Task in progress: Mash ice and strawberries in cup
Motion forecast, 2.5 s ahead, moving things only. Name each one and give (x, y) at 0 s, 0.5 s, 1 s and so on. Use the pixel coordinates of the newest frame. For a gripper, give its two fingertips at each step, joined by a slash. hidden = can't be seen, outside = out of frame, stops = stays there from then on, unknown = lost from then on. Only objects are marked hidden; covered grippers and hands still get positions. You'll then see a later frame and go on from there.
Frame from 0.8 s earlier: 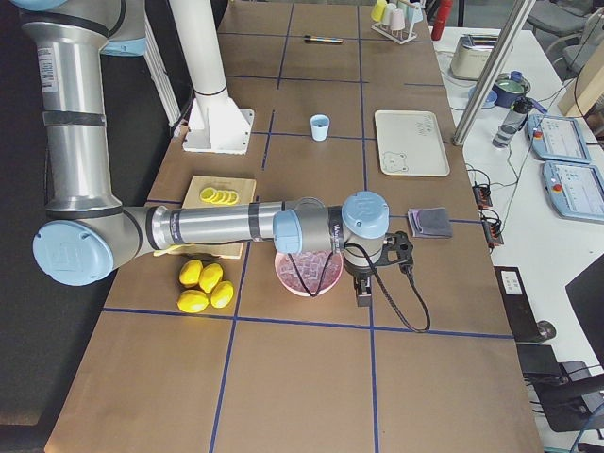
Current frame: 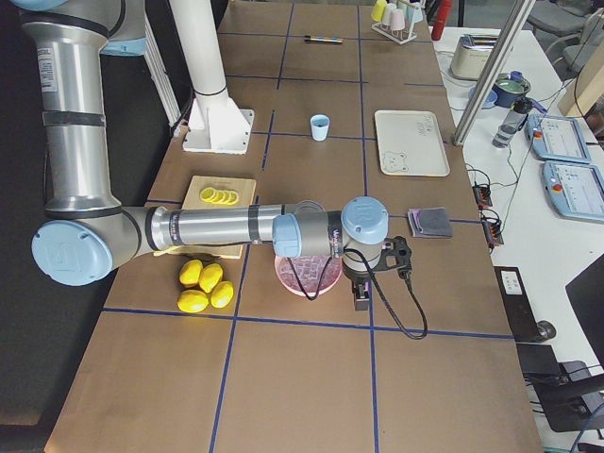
robot's right gripper: (355, 270)/(359, 303) (355, 270)/(359, 303) (353, 272)/(356, 306) (344, 280)/(346, 314) (339, 286)/(339, 321) (339, 287)/(339, 322)

